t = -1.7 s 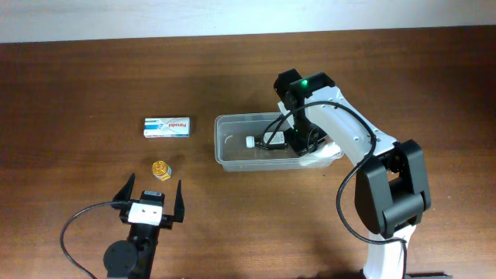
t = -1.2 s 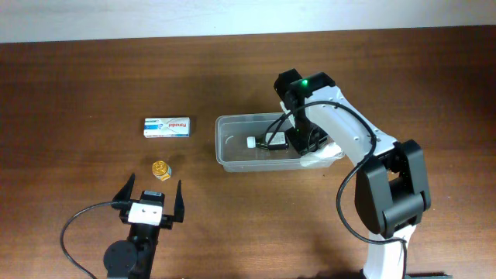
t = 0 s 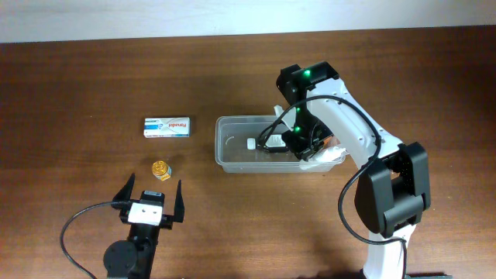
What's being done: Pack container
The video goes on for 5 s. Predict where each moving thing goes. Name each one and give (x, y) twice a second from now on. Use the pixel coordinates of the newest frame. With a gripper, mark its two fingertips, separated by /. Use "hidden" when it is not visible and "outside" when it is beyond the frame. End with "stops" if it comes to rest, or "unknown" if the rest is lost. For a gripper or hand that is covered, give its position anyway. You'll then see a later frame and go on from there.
white squeeze bottle: (323, 156) (324, 156) (324, 156) (324, 156) (324, 156) (324, 156) (324, 155) (321, 153) (317, 152) (314, 152) (311, 153)
robot's right gripper: (305, 160)/(305, 160) (311, 159)/(311, 159) (302, 149)/(309, 146) (320, 98)/(338, 92) (363, 109)/(412, 113) (347, 121)/(382, 147) (340, 133)/(368, 159) (337, 136)/(366, 158) (332, 150)/(362, 164) (326, 147)/(353, 155) (333, 134)/(362, 140)

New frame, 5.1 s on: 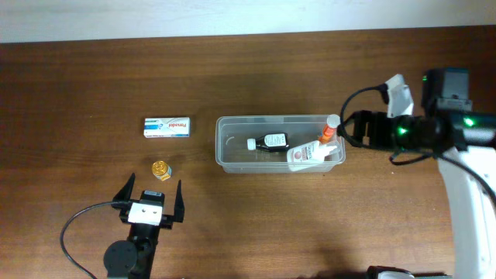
robot's left gripper: (136, 175)/(178, 182) (136, 175)/(178, 182) (136, 175)/(178, 182) (136, 175)/(178, 182) (135, 173)/(178, 180) (127, 167)/(173, 175) (127, 125)/(170, 138) (137, 138)/(173, 141) (140, 160)/(174, 155) (144, 168)/(177, 161) (142, 173)/(176, 164)
robot's right gripper: (338, 130)/(370, 134) (356, 128)/(394, 131) (389, 123)/(434, 131) (422, 125)/(463, 144) stops

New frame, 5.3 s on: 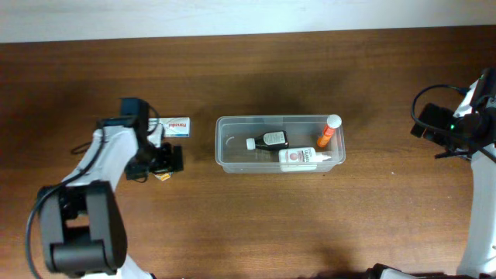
small jar with gold lid: (161, 170) (161, 170) (161, 170) (161, 170) (162, 170) (160, 164) (159, 158) hidden hidden (266, 147) (267, 153)
robot's left gripper: (147, 175)/(181, 169) (146, 175)/(181, 171) (148, 177)/(182, 173) (149, 176)/(180, 171) (157, 175)/(172, 173) (158, 176)/(171, 174) (156, 148)/(170, 146) (203, 115)/(218, 116) (260, 125)/(274, 131) (262, 145)/(275, 151) (264, 152)/(276, 157)

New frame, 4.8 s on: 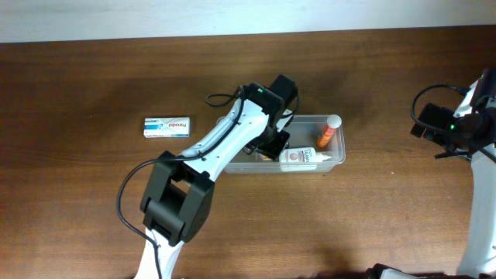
robot's left gripper: (263, 150)/(275, 156) (263, 155)/(276, 161) (263, 155)/(276, 161) (263, 156)/(277, 162) (265, 151)/(279, 158) (245, 118)/(268, 128) (167, 103)/(203, 92) (157, 120)/(179, 89) (158, 129)/(167, 96) (163, 142)/(167, 112) (166, 148)/(170, 120)

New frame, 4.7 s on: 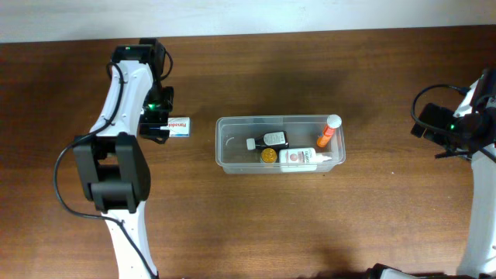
white and blue Panadol box: (167, 127) (166, 124) (166, 120) (165, 130) (164, 135) (163, 132) (164, 110) (198, 107) (236, 126) (237, 142) (239, 144)
robot's left gripper: (163, 143)/(167, 113) (166, 146)/(170, 118) (166, 146)/(171, 119) (166, 141)/(168, 130) (164, 147)/(167, 135) (165, 143)/(166, 139) (156, 108)/(159, 105) (197, 100)/(202, 99) (248, 117)/(253, 119) (238, 143)/(243, 145) (242, 143)/(246, 146)

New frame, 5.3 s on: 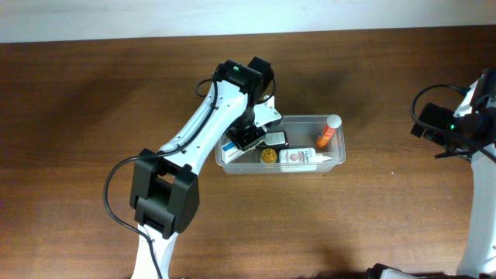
robot's left gripper: (243, 145)/(247, 149) (246, 140)/(250, 145) (244, 142)/(249, 150) (241, 129)/(257, 153) (239, 131)/(256, 157) (237, 138)/(252, 160) (237, 138)/(252, 161) (238, 138)/(253, 160) (237, 141)/(252, 162) (239, 144)/(249, 158) (242, 145)/(248, 154)

